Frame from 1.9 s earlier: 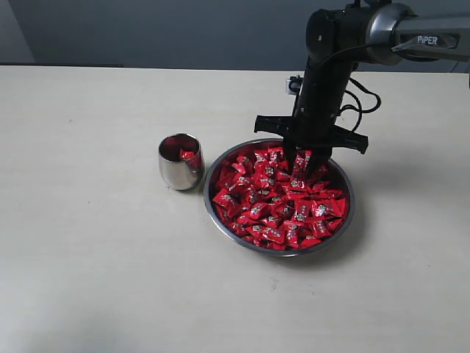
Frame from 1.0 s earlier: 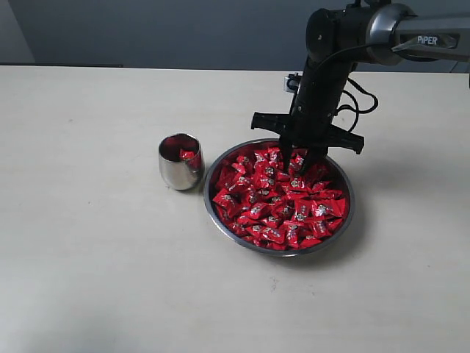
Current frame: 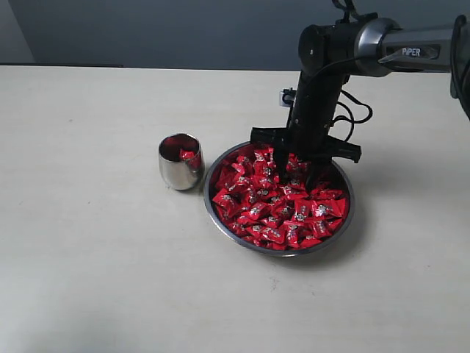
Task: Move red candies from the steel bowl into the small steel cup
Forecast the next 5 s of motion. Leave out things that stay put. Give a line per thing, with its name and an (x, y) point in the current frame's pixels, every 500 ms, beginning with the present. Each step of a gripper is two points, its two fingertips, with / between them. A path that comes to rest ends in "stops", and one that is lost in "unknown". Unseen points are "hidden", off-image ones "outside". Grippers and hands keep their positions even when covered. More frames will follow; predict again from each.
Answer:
red wrapped candy: (296, 168) (298, 162) (301, 157) (258, 124) (201, 96) (192, 124) (187, 142) (184, 149) (178, 153) stops
robot's right gripper: (277, 186)/(303, 191) (284, 187)/(300, 190) (287, 179)/(301, 182) (244, 134)/(258, 137) (177, 84)/(191, 84) (167, 141)/(179, 138) (165, 146)/(178, 142) (161, 148)/(183, 140) (193, 89)/(217, 80) (308, 127)/(333, 120) (324, 161)/(348, 151)

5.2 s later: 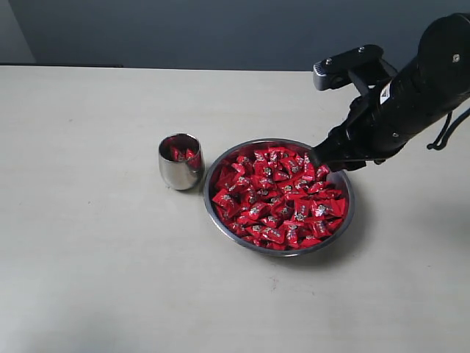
red wrapped candy: (282, 210) (282, 210) (282, 210) (282, 210) (282, 210) hidden (278, 193) (273, 158) (207, 116) (179, 131) (175, 142)
robot's right gripper: (325, 167)/(349, 157) (312, 179)/(337, 174) (274, 203)/(296, 194) (264, 205)/(283, 193) (269, 218)/(287, 206) (268, 225)/(286, 212) (268, 208)/(276, 203) (271, 165)/(280, 160) (194, 105)/(204, 102) (164, 133)/(174, 130) (166, 142)/(175, 139)

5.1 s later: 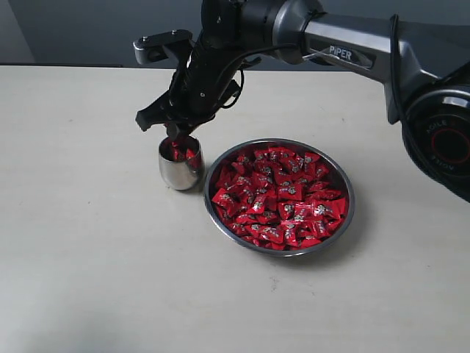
red wrapped candy: (290, 192) (290, 192) (290, 192) (290, 192) (290, 192) (290, 192) (291, 192) (291, 192) (290, 187) (289, 177) (288, 167)
robot's right gripper: (165, 141)/(175, 137) (168, 146)/(181, 141) (169, 149)/(188, 141) (201, 108)/(221, 102) (300, 122)/(321, 120) (286, 181)/(310, 180) (279, 188)/(307, 188) (273, 187)/(300, 189) (266, 189)/(293, 192) (279, 192)/(280, 192) (280, 171)/(281, 171)

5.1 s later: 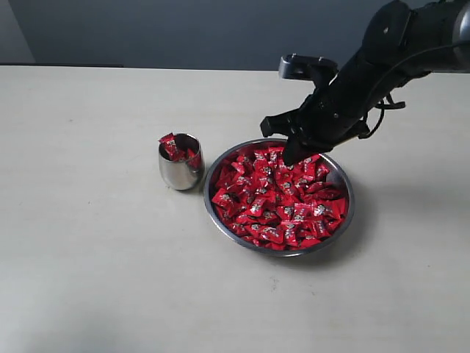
red wrapped candy: (288, 165) (228, 107) (181, 110) (175, 121) (177, 132) (179, 142) stops
robot's right gripper: (282, 162)/(282, 162) (235, 100)/(236, 100) (162, 97)/(163, 97) (178, 128)/(179, 128) (178, 127)/(179, 127) (179, 141)/(179, 141) (172, 143)/(185, 138) (168, 144)/(188, 136) (161, 111)/(182, 104) (210, 99)/(231, 93) (303, 125)/(326, 122)

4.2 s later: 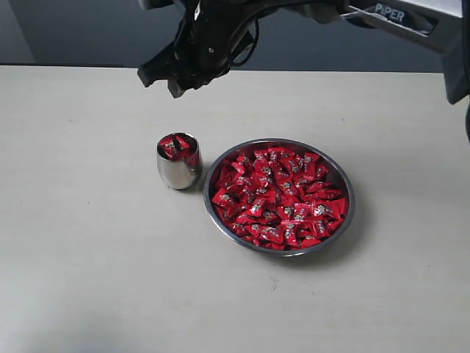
red wrapped candy: (288, 189) (288, 189) (288, 189) (288, 189) (288, 190) (288, 191) (287, 192) (285, 193) (284, 193) (284, 167) (245, 124)
robot's right gripper: (167, 95)/(189, 88) (250, 102)/(272, 97) (304, 127)/(327, 125) (293, 152)/(314, 148) (268, 188)/(287, 182) (270, 197)/(288, 190) (274, 203)/(292, 196) (282, 201)/(300, 193) (291, 196)/(292, 196) (287, 164)/(287, 164) (249, 125)/(250, 125)

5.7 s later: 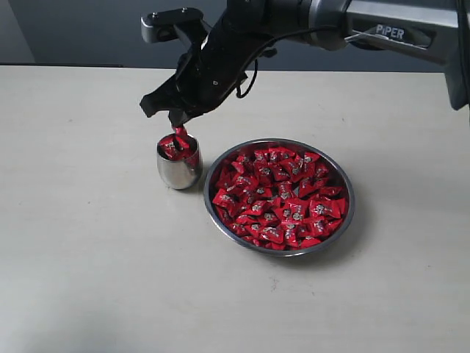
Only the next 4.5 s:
red wrapped candy: (180, 133) (178, 139) (178, 143) stops
robot's right gripper: (168, 122)/(169, 122) (169, 131)/(169, 130) (170, 137)/(170, 137) (169, 137)/(170, 137) (169, 135)/(170, 135) (161, 137)/(178, 130) (163, 137)/(185, 128) (165, 138)/(191, 126) (170, 139)/(197, 128) (168, 139)/(195, 129)

